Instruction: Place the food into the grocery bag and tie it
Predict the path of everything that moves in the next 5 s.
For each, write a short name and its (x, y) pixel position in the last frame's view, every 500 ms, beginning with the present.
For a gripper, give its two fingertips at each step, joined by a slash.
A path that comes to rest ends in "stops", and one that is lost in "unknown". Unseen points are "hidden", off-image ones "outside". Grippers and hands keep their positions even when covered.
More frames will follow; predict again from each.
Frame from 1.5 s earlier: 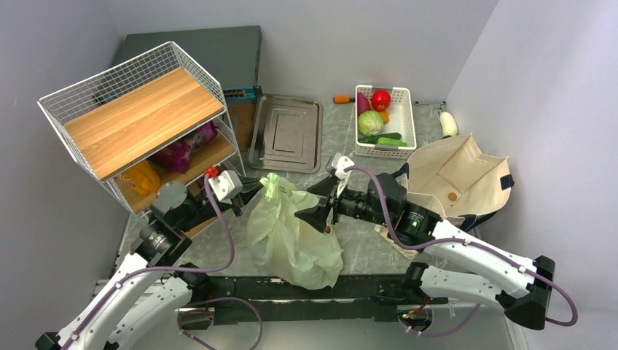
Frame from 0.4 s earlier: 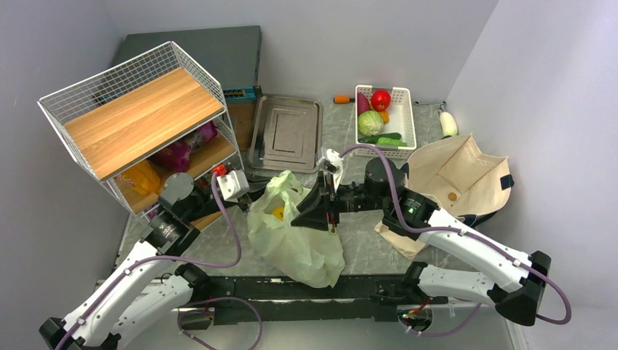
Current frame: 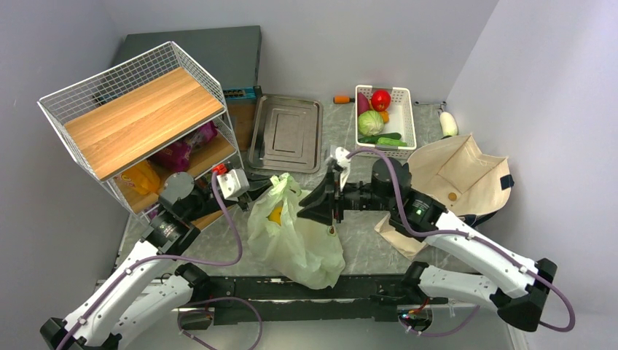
robot's right gripper: (297, 212)/(299, 203) (291, 196)/(292, 192) (280, 200)/(280, 196) (273, 205)/(272, 201) (267, 220)/(265, 208) (266, 213)/(266, 196) (258, 216)/(257, 196) (254, 211)/(258, 194) (254, 207)/(259, 192) (253, 202)/(253, 201) (269, 201)/(269, 200)

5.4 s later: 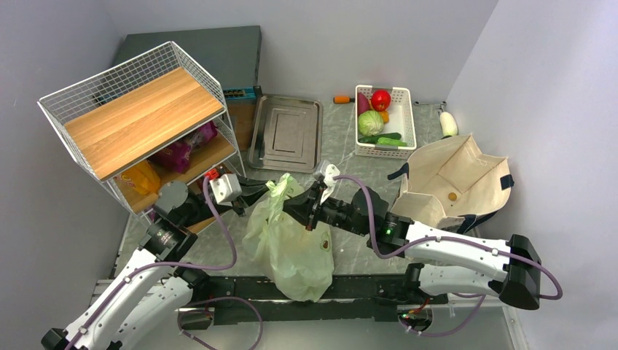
robot's right gripper: (277, 204)/(277, 204) (289, 196)/(289, 196) (319, 189)/(319, 189) (323, 198)/(323, 197) (292, 194)/(294, 191) (278, 207)/(278, 204) (271, 205)/(271, 202) (269, 209)/(268, 203) (270, 205)/(267, 194) (255, 209)/(255, 195) (260, 199)/(263, 189)

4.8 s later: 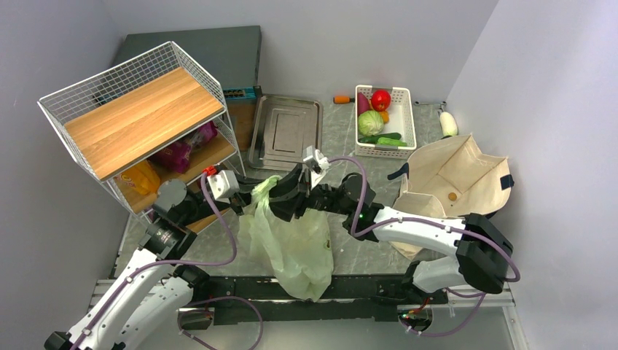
light green plastic bag: (289, 240) (289, 240) (289, 240) (289, 240) (289, 235) (287, 231) (296, 224) (303, 219) stops
robot's left gripper: (273, 182)/(273, 182) (271, 180)/(271, 180) (273, 181)/(273, 181) (273, 181)/(273, 181) (270, 178)/(270, 178) (256, 166)/(256, 166) (261, 172)/(261, 172) (264, 179)/(264, 179) (249, 187)/(249, 187) (256, 189)/(256, 189) (263, 187)/(263, 187)
robot's right gripper: (256, 203)/(258, 192) (259, 199)/(261, 189) (255, 202)/(257, 191) (255, 198)/(255, 197) (264, 187)/(265, 187) (288, 190)/(288, 189) (311, 176)/(311, 176) (333, 170)/(333, 170) (385, 164)/(385, 164) (322, 166)/(343, 166) (290, 174)/(303, 176)

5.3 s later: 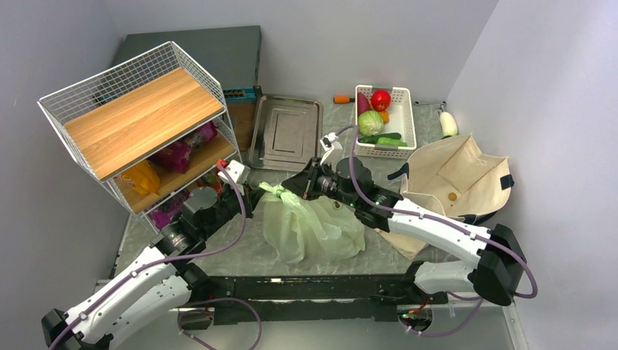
robot's left gripper: (265, 188)/(265, 188) (261, 190)/(261, 190) (260, 197)/(260, 197) (261, 209)/(261, 209) (262, 212)/(262, 212) (239, 191)/(259, 197) (223, 183)/(250, 196) (189, 184)/(222, 191) (181, 165)/(215, 173) (168, 162)/(201, 167) (164, 158)/(195, 160)
robot's right gripper: (283, 183)/(283, 183) (310, 177)/(310, 177) (322, 184)/(322, 184) (329, 195)/(329, 195) (331, 196)/(331, 196) (335, 171)/(355, 165) (325, 162)/(350, 152) (306, 164)/(331, 151) (310, 173)/(334, 160) (317, 177)/(341, 165) (322, 182)/(345, 170)

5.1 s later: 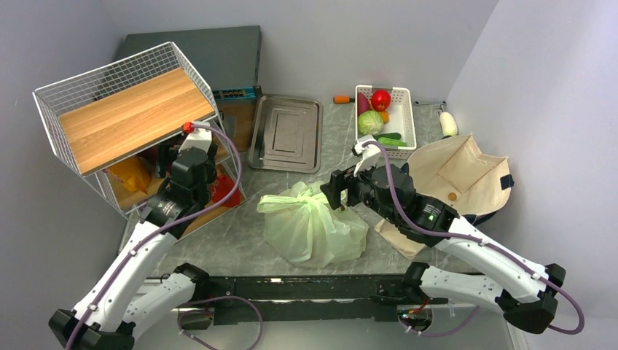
light green plastic bag: (312, 224) (312, 224) (312, 224) (312, 224) (312, 224) (312, 224) (306, 227) (301, 231) stops
purple snack packet: (181, 142) (183, 140) (185, 142) (192, 149) (198, 153) (201, 157) (207, 162) (214, 160) (220, 151) (251, 144) (303, 141)
beige canvas tote bag: (446, 190) (446, 190) (446, 190) (446, 190) (446, 190) (440, 190) (409, 194) (384, 197) (380, 198) stops
robot's left gripper: (163, 156)/(194, 157) (174, 154)/(180, 154) (180, 161)/(180, 161) (184, 174)/(184, 174) (187, 179)/(187, 179) (186, 183)/(186, 183) (191, 182)/(191, 182) (200, 182)/(200, 182) (207, 172)/(207, 172) (230, 157)/(230, 157) (282, 149)/(282, 149)
robot's right gripper: (322, 185)/(345, 173) (323, 190)/(346, 178) (328, 190)/(351, 178) (330, 188)/(356, 178) (382, 162)/(417, 168) (393, 172)/(399, 172) (361, 178)/(361, 178) (332, 211)/(348, 198) (335, 183)/(357, 169) (374, 149)/(404, 146) (411, 155)/(444, 164)

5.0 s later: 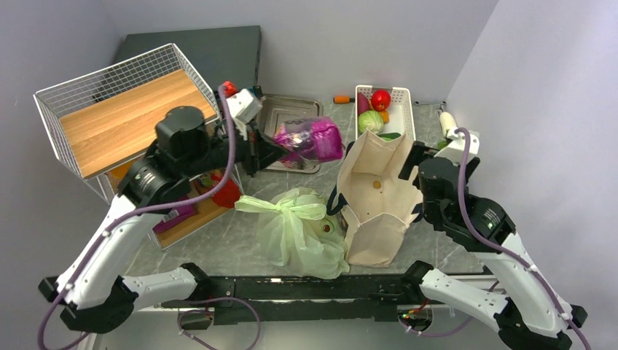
purple snack packet: (308, 140) (355, 144) (374, 148) (386, 153) (381, 170) (370, 198) (365, 210) stops
robot's left gripper: (289, 150)/(289, 150) (341, 146)/(341, 146) (365, 147)/(365, 147) (367, 155)/(367, 155) (372, 160)/(372, 160) (366, 146)/(384, 166) (337, 133)/(364, 148) (279, 136)/(310, 149) (253, 145)/(290, 154) (211, 174)/(248, 174) (168, 179)/(205, 171)
robot's right gripper: (413, 156)/(446, 166) (421, 157)/(456, 169) (425, 160)/(443, 169) (423, 177)/(425, 178) (420, 177)/(420, 177) (419, 177)/(419, 177) stops

